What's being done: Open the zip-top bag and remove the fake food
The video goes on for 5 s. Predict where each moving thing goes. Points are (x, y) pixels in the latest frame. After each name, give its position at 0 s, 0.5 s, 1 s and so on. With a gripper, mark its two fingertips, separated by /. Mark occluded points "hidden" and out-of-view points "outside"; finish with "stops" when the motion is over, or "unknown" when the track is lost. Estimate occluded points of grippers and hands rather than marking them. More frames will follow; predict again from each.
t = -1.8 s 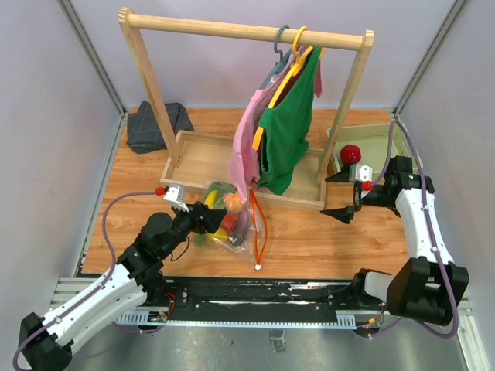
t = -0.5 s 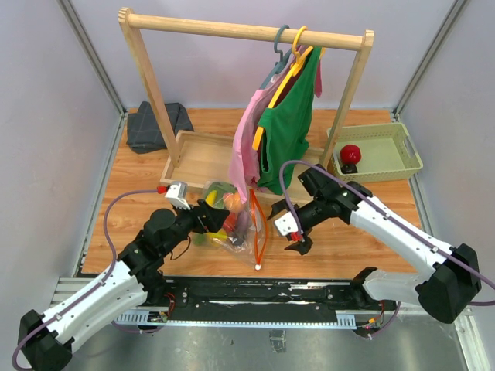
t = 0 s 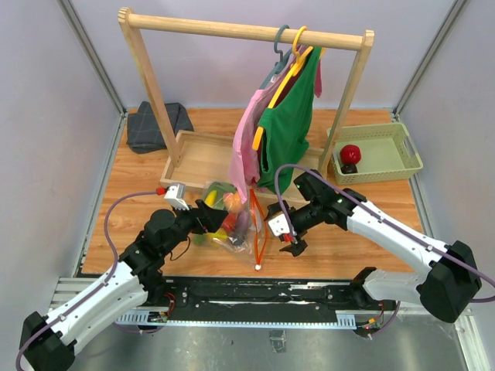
clear zip-top bag with orange zipper: (232, 223) (231, 223) (224, 224) (222, 225) (222, 225) (224, 225) (229, 227) (232, 228) (234, 229) stops
purple toy eggplant: (241, 229) (240, 229) (234, 231) (232, 233) (232, 233) (235, 234) (239, 238) (242, 240) (243, 242) (245, 242) (248, 243)
red and yellow toy fruit: (229, 222) (227, 222) (224, 223) (220, 225) (220, 225) (223, 226) (228, 229) (231, 231) (233, 233) (235, 234) (237, 235)
toy peach: (234, 202) (233, 202) (229, 203) (228, 205) (228, 205) (230, 206) (234, 210) (236, 213) (239, 215) stops
yellow toy banana: (211, 216) (210, 216) (205, 216) (203, 216) (203, 216) (205, 218) (208, 222) (211, 225) (213, 225) (215, 226) (218, 228)
round yellow-orange toy fruit: (219, 233) (217, 233) (210, 236) (207, 237) (207, 237) (211, 238) (217, 241) (221, 243) (223, 245) (225, 245) (227, 247)
green toy cucumber: (206, 222) (205, 222) (200, 221) (198, 221) (198, 221) (201, 222) (206, 226) (209, 229) (211, 230) (213, 230) (215, 231)
leafy green toy vegetable: (220, 196) (220, 196) (218, 197) (217, 198) (217, 198) (219, 200) (221, 204) (223, 207) (226, 208) (228, 209) (230, 209)
robot's left gripper: (208, 210)/(226, 210) (205, 214)/(219, 213) (199, 213)/(216, 211) (193, 212)/(211, 210) (190, 213)/(209, 210) (198, 215)/(211, 213) (206, 222)/(212, 221) (210, 226)/(215, 224) (212, 226)/(217, 224) (213, 225)/(217, 223) (216, 225)/(221, 224)
robot's right gripper: (279, 250)/(264, 222) (267, 243)/(259, 223) (258, 241)/(254, 230) (254, 243)/(252, 235) (252, 241)/(250, 233) (251, 238)/(249, 230) (250, 238)/(250, 230) (251, 234)/(255, 225) (251, 232)/(257, 227) (249, 236)/(259, 231) (248, 239)/(259, 237)

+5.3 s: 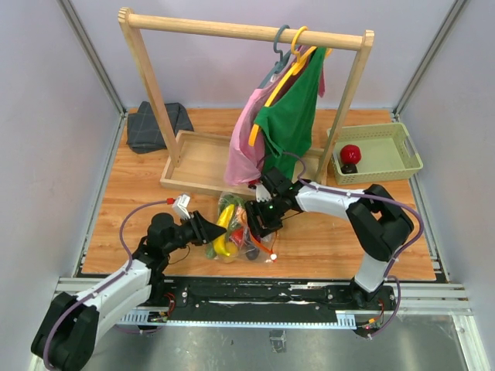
purple toy eggplant: (251, 243) (256, 241) (262, 231) (268, 227) (272, 227) (275, 227) (281, 225) (291, 224) (310, 219) (337, 210) (362, 197)
robot's left gripper: (221, 230)/(226, 229) (223, 230)/(227, 229) (218, 226)/(223, 226) (218, 223)/(223, 223) (221, 223)/(226, 223) (220, 223)/(225, 224) (216, 221)/(221, 221) (213, 220)/(218, 220) (202, 218)/(217, 215) (197, 207)/(215, 204) (197, 206)/(216, 204)
robot's right gripper: (247, 239)/(260, 236) (250, 239)/(260, 235) (254, 227)/(261, 225) (264, 226)/(270, 221) (265, 229)/(271, 221) (268, 231)/(274, 223) (271, 232)/(274, 223) (289, 235)/(290, 226) (306, 226)/(307, 217) (333, 217)/(336, 209) (358, 203)/(363, 197)

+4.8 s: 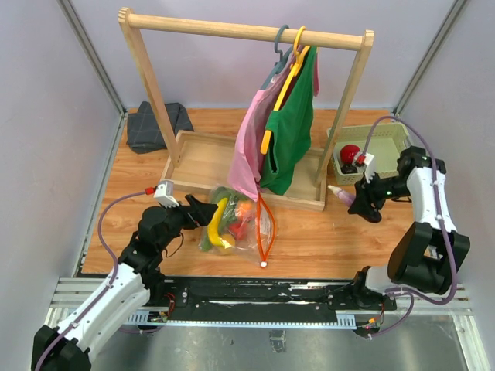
purple toy eggplant: (356, 204) (372, 186) (384, 156) (396, 142) (381, 156) (382, 158) hidden (382, 157) stops
robot's left gripper: (197, 207)/(216, 204) (197, 206)/(216, 204) (197, 207)/(215, 206) (196, 207)/(215, 205) (198, 208)/(215, 207) (207, 207)/(221, 208) (205, 204)/(220, 202) (205, 211)/(219, 208) (207, 216)/(220, 214) (211, 221)/(224, 219) (212, 223)/(220, 222)
robot's right gripper: (349, 211)/(354, 204) (364, 191)/(370, 186) (375, 159)/(383, 157) (388, 143)/(398, 143) (381, 137)/(405, 143) (377, 137)/(404, 130) (334, 196)/(344, 168) (297, 230)/(289, 204) (273, 237)/(266, 225) (257, 235)/(252, 226) (248, 236)/(242, 225)

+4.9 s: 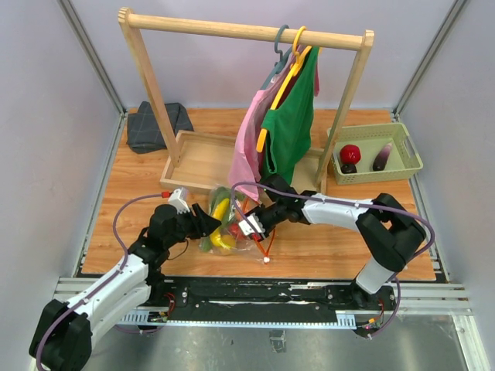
red and yellow toy fruit: (237, 229) (237, 230) (237, 231) (239, 232) (251, 234) (265, 235) (279, 228) (294, 214) (315, 197) (339, 182) (353, 170)
robot's left gripper: (212, 223)/(220, 221) (213, 224)/(219, 223) (214, 224)/(220, 223) (213, 225)/(219, 224) (210, 225)/(215, 224) (197, 218)/(215, 213) (189, 152)/(203, 137) (178, 134)/(189, 114) (203, 144)/(215, 136) (216, 185)/(227, 191) (205, 193)/(216, 198)
robot's right gripper: (249, 234)/(243, 224) (242, 241)/(233, 227) (240, 242)/(231, 226) (242, 243)/(234, 229) (256, 242)/(247, 228) (270, 244)/(260, 230) (284, 237)/(275, 222) (296, 225)/(291, 209) (314, 207)/(315, 191) (336, 191)/(343, 178) (351, 175)/(361, 167)

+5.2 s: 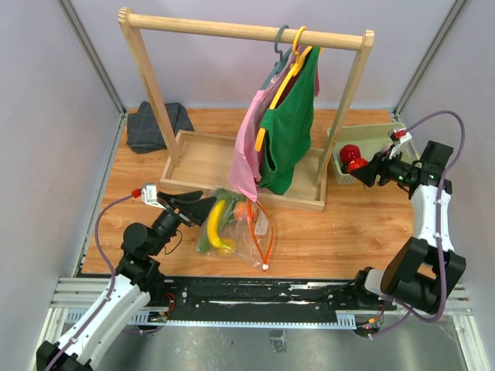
red and yellow toy fruit: (358, 166) (363, 150) (358, 138) (350, 138) (340, 144) stops
robot's left gripper: (202, 192)/(214, 196) (198, 191)/(210, 191) (199, 193)/(210, 191) (198, 195)/(208, 192) (198, 197)/(209, 194) (197, 197)/(211, 194) (200, 198)/(216, 196) (199, 199)/(216, 197) (200, 201)/(217, 199) (201, 204)/(219, 202) (206, 207)/(223, 204)
robot's right gripper: (353, 171)/(363, 166) (361, 151)/(372, 154) (354, 129)/(364, 136) (347, 125)/(359, 134) (342, 126)/(358, 135) (347, 143)/(363, 142) (341, 172)/(355, 158) (326, 199)/(334, 176) (309, 217)/(308, 191) (296, 227)/(289, 203) (271, 225)/(266, 211)

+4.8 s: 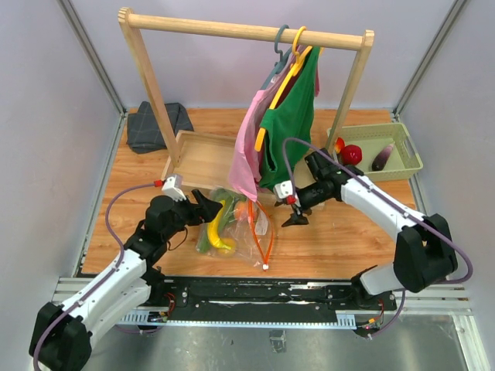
toy peach: (243, 211) (243, 211) (244, 210) (242, 209) (242, 208) (241, 208) (241, 208) (247, 214) (253, 222) (257, 225) (254, 220)
round yellow-orange toy fruit: (226, 247) (226, 247) (227, 245) (230, 239) (232, 236) (233, 233) (234, 233) (232, 238) (231, 244) stops
leafy green toy vegetable: (225, 209) (225, 209) (225, 209) (226, 209) (226, 209) (226, 210) (226, 211) (226, 214) (225, 218) stops
pink top on grey hanger: (258, 128) (258, 127) (258, 127) (256, 124) (254, 123) (253, 121) (251, 120) (253, 121) (255, 124) stops
robot's left gripper: (204, 206)/(221, 204) (211, 207)/(225, 206) (213, 211)/(225, 210) (215, 213)/(222, 212) (216, 213)/(222, 212) (218, 213)/(224, 212) (219, 214)/(225, 214) (213, 215)/(219, 215) (210, 215)/(216, 215) stops
robot's right gripper: (282, 226)/(275, 207) (260, 224)/(257, 215) (257, 223)/(255, 217) (254, 216)/(252, 207) (250, 216)/(249, 198) (244, 219)/(243, 197) (237, 221)/(236, 202) (247, 223)/(243, 203) (257, 236)/(248, 217) (259, 239)/(249, 221) (252, 231)/(246, 214)

